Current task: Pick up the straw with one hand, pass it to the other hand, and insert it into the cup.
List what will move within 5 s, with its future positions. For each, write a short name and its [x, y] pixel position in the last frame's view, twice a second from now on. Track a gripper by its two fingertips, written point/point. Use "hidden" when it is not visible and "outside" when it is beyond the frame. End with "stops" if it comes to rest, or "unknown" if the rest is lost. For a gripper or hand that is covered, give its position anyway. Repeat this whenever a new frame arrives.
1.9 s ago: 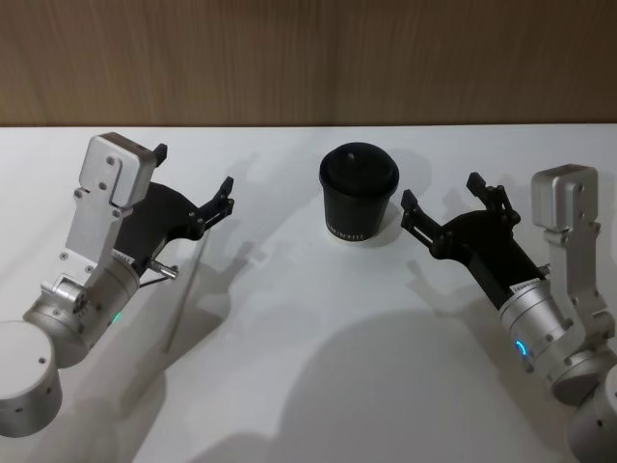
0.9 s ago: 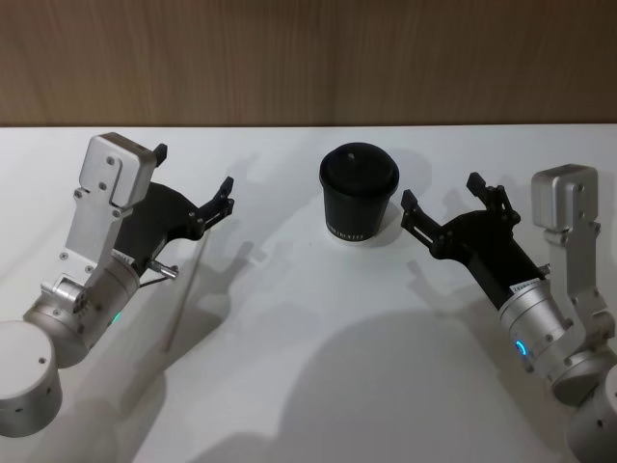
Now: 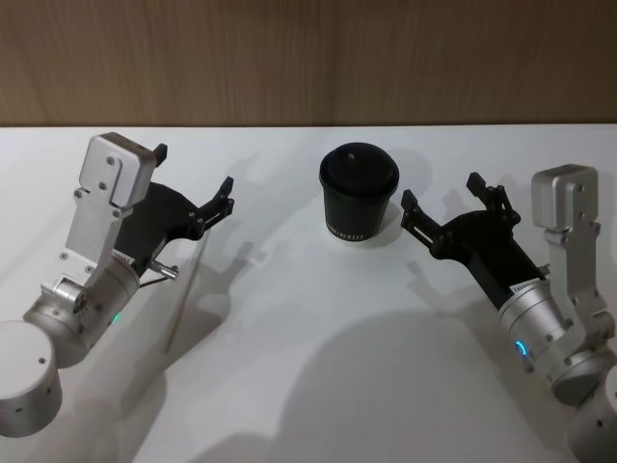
robot's left gripper: [164, 148]/[228, 181] [164, 148]/[228, 181] [167, 151]/[230, 183] [185, 177]/[247, 201] [188, 191]/[251, 209] [169, 185]/[235, 202] [164, 183]/[228, 206] [160, 188]/[222, 213] [159, 205]/[222, 230] [158, 220]/[220, 247] [161, 237]/[221, 266]

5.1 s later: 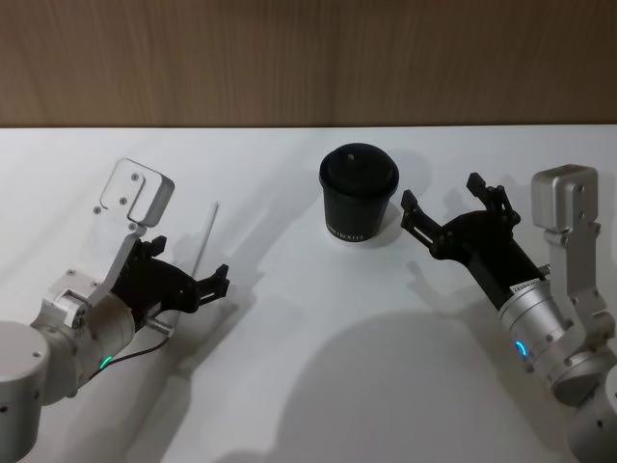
white straw: [191, 276] [191, 276] [191, 276] [192, 276] [196, 277] [204, 281] [212, 245] [219, 198] [230, 150] [250, 96] [263, 61]
robot's left gripper: [162, 240]/[222, 270] [164, 253]/[223, 280] [160, 258]/[220, 284] [165, 263]/[216, 285] [181, 277]/[203, 287] [191, 290]/[195, 291] [191, 283]/[193, 284] [196, 236]/[198, 237] [214, 169]/[216, 170] [234, 117]/[236, 118] [241, 95]/[243, 96]

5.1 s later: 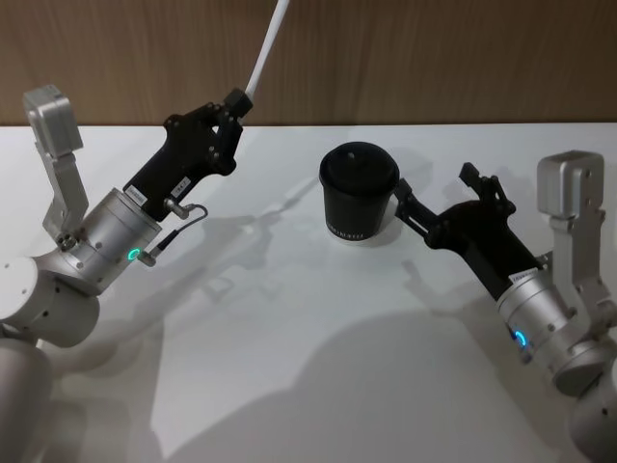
robot's right gripper: [402, 185]/[465, 168] [374, 146]/[437, 128] [341, 111]/[402, 96] [309, 87]/[366, 80] [280, 63]/[336, 62] [256, 44]/[311, 46] [243, 34]/[297, 39] [232, 29]/[286, 36] [236, 24]/[277, 30] [258, 24]/[274, 27] [270, 27]/[272, 28]

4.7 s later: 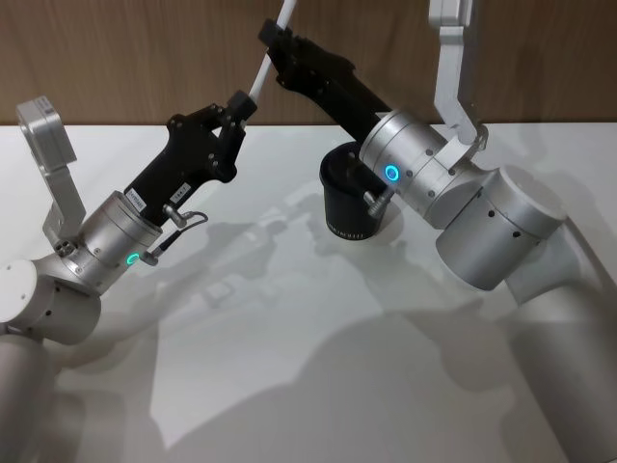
white straw: [267, 62] [268, 62] [279, 62] [290, 63] [314, 55] [338, 47] [362, 40] [369, 48] [375, 56] [376, 58] [374, 63]
robot's left gripper: [246, 96]/[247, 97] [246, 96]/[248, 97] [241, 85]/[260, 101] [231, 77]/[271, 110] stops
robot's right gripper: [266, 26]/[273, 27] [269, 28]/[272, 28] [270, 27]/[272, 27] [291, 24]/[293, 24] [330, 30]/[333, 29] [351, 25]/[353, 24] [362, 7]/[365, 6] [373, 17]/[376, 17] [376, 27]/[379, 26] [378, 27]/[381, 27] [375, 35]/[378, 35]

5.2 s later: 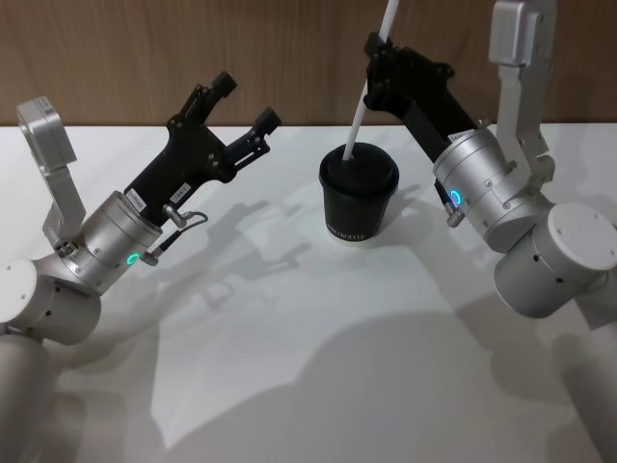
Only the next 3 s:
white straw: [373, 67] [368, 74] [363, 89] [356, 115] [345, 130] stops
robot's right gripper: [374, 38]/[377, 37] [368, 44]/[371, 43] [361, 57]/[364, 56] [344, 65]/[368, 60] [356, 57]/[410, 47] [391, 80]/[456, 70] [400, 121]/[465, 109]

